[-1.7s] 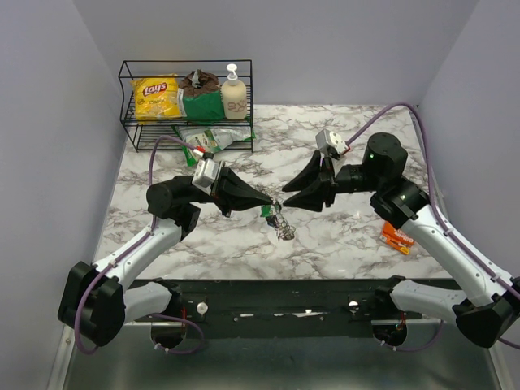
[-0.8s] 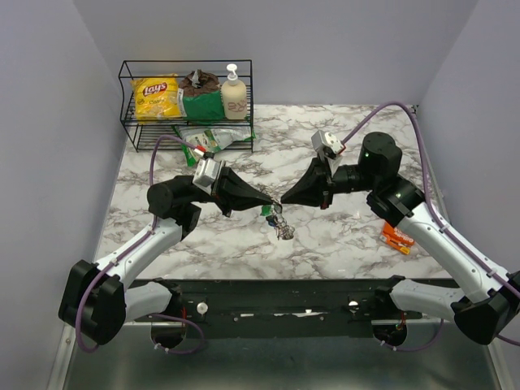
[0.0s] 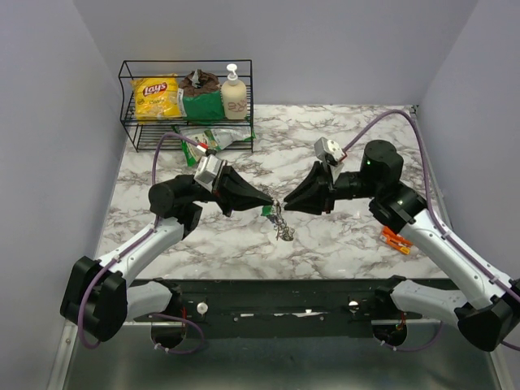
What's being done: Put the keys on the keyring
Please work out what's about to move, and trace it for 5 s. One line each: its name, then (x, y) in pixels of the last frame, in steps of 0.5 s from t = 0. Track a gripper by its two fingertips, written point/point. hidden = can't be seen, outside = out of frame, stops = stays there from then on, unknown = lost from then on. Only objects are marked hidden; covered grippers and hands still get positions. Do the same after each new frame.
robot's left gripper: (273, 200)/(273, 200) (273, 199)/(273, 199) (273, 199)/(273, 199) (273, 199)/(273, 199) (272, 199)/(272, 199) (273, 197)/(273, 197) (271, 173)/(270, 192) (274, 185)/(273, 200) (276, 194)/(276, 204) (275, 200)/(275, 200) (275, 199)/(275, 199)
robot's right gripper: (284, 206)/(284, 200) (287, 208)/(285, 191) (283, 204)/(281, 190) (279, 206)/(277, 195) (275, 201)/(275, 199) (275, 198)/(275, 198) (275, 199)/(275, 199) (275, 199)/(275, 199) (275, 201)/(275, 201) (275, 201)/(275, 201) (275, 204)/(276, 194)

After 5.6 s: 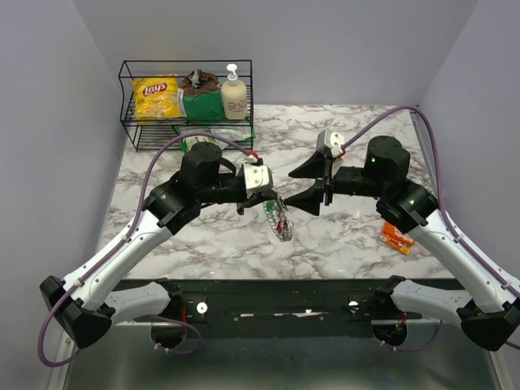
metal keyring disc with tagged keys: (276, 214) (280, 209) (278, 205) (277, 205) (274, 203) (274, 204) (275, 205) (273, 205) (271, 204) (269, 205) (272, 211)
robot's left gripper: (278, 196)/(278, 196) (280, 190)/(280, 190) (268, 180)/(268, 180) (269, 185)/(269, 185) stops
robot's right gripper: (283, 200)/(288, 175) (290, 192)/(295, 169) (299, 191)/(297, 170) (289, 187)/(286, 172) (277, 188)/(275, 178) (276, 183)/(275, 181) (277, 182)/(277, 182) (277, 187)/(277, 187) (277, 188)/(277, 188) (274, 189)/(274, 189) (274, 194)/(272, 183)

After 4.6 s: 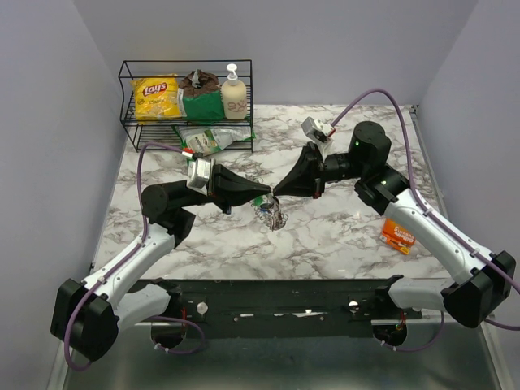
metal keyring disc with tagged keys: (269, 206) (272, 212) (271, 208) (270, 210) (272, 211) (271, 211) (272, 212) (275, 240) (284, 241) stops
robot's left gripper: (270, 188)/(270, 188) (270, 188)/(270, 188) (269, 188)/(269, 188) (270, 188)/(270, 188) (270, 188)/(270, 188) (270, 188)/(270, 188) (270, 187)/(270, 188) (267, 175)/(267, 191) (264, 187)/(265, 202) (264, 183)/(266, 201) (262, 175)/(267, 206)
robot's right gripper: (274, 189)/(274, 189) (274, 195)/(272, 182) (279, 198)/(276, 177) (279, 197)/(277, 179) (274, 198)/(272, 186) stops

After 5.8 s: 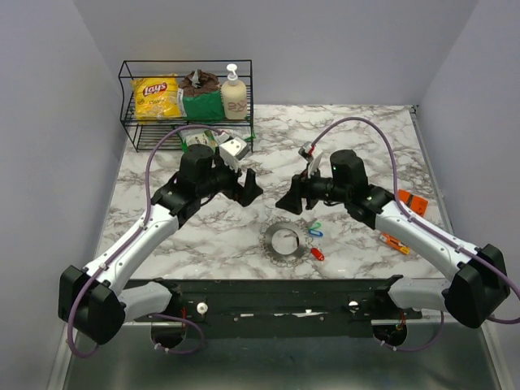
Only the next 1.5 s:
robot's left gripper: (243, 174)/(262, 189) (208, 171)/(234, 174) (202, 175)/(229, 176) (200, 172)/(227, 172)
robot's right gripper: (276, 203)/(287, 193) (288, 208)/(305, 200) (310, 199)/(331, 197) (311, 199)/(332, 198)

